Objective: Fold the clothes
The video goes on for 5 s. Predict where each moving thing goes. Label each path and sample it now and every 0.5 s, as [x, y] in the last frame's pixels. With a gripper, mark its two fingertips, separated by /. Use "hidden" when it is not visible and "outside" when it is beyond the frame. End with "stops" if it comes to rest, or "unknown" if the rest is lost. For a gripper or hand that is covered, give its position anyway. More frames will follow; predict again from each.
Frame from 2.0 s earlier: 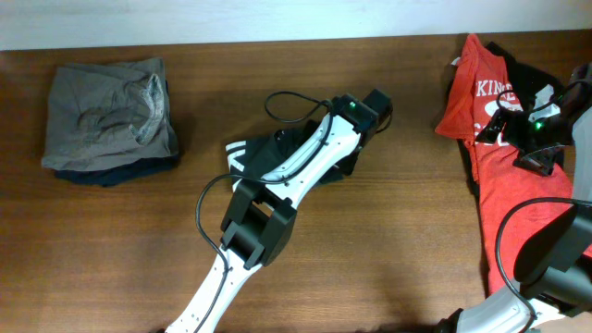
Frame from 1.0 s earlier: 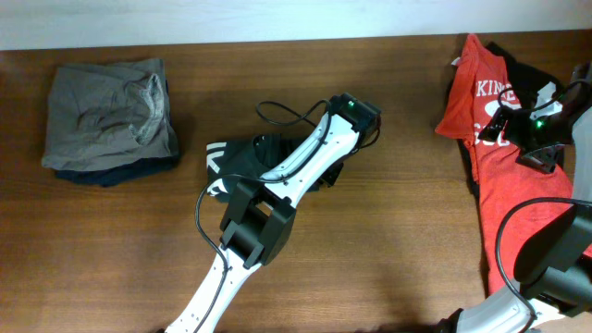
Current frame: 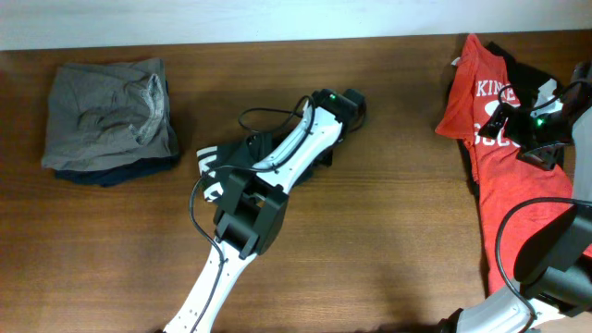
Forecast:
black shirt with white lettering: [262, 162] [256, 156] [255, 106] hidden hidden hidden [20, 97] [37, 92] [117, 51] [139, 50] [151, 55]
folded grey garment: [110, 115] [110, 115] [110, 115] [110, 115] [110, 115] [110, 115] [110, 115] [114, 115] [129, 113] stops
folded navy garment: [115, 133] [115, 133] [115, 133] [115, 133] [115, 133] [115, 133] [115, 133] [117, 133] [128, 130] stops
robot's left gripper: [294, 159]/[295, 159] [287, 149]/[288, 149] [260, 76]/[262, 76] [194, 4]/[197, 6] outside outside outside [106, 50]/[109, 51] [190, 74]/[203, 82] [183, 61]/[208, 72] [89, 19]/[120, 13]

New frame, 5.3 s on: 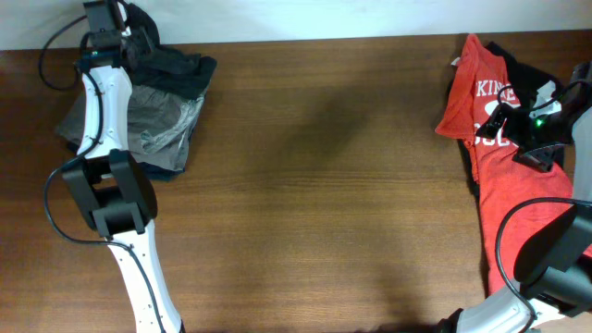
black shirt with white lettering: [159, 57] [159, 57] [183, 67] [217, 88] [231, 96] [231, 96] [231, 95] [249, 97] [215, 96] [166, 94] [129, 92]
robot's left gripper: [111, 45]/[135, 38] [124, 41]/[124, 41] [176, 44]/[177, 44] [204, 83]/[205, 84] [196, 113]/[223, 133] [207, 67]/[242, 88] [190, 84]/[226, 96] [243, 102]/[245, 102] [224, 63]/[228, 63] [98, 75]/[103, 74] [118, 96]/[124, 96]

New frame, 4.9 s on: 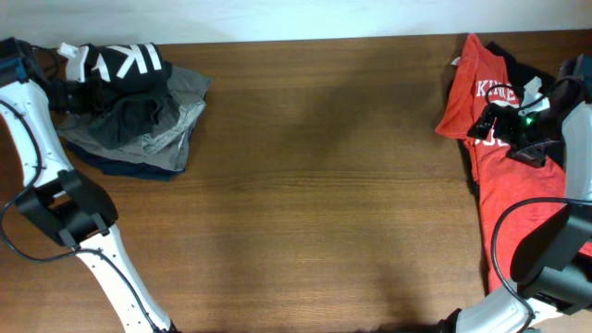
robot's left gripper: [118, 96]/[123, 95] [104, 98]/[132, 95] [60, 70]/[95, 68] [120, 85]/[120, 85] [114, 98]/[114, 98] [132, 119]/[132, 119] [137, 129]/[137, 129] [129, 75]/[133, 74] [196, 45]/[242, 50] [210, 46]/[256, 53] [210, 46]/[256, 53]
robot's right gripper: [468, 134]/[505, 154] [468, 134]/[505, 154] [468, 132]/[506, 152] [468, 133]/[505, 153] [468, 134]/[505, 154] [468, 134]/[505, 154] [467, 134]/[505, 154] [491, 106]/[534, 124] [509, 134]/[575, 142] [512, 157]/[584, 163] [497, 120]/[575, 109]

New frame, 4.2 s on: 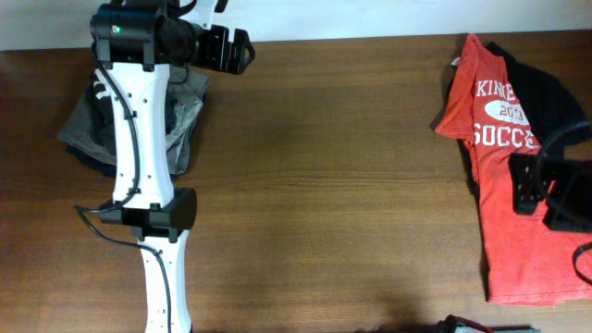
robot's left gripper: [209, 45]/[254, 52] [210, 46]/[256, 53] [210, 46]/[256, 53] [210, 46]/[256, 53] [210, 46]/[256, 53] [205, 43]/[252, 50] [173, 38]/[230, 50] [168, 167]/[220, 175] [155, 208]/[208, 211] [147, 213]/[200, 213] [147, 213]/[200, 213]
robot's right gripper: [512, 156]/[583, 162] [513, 154]/[584, 160] [450, 162]/[515, 147] [409, 207]/[458, 194] stops

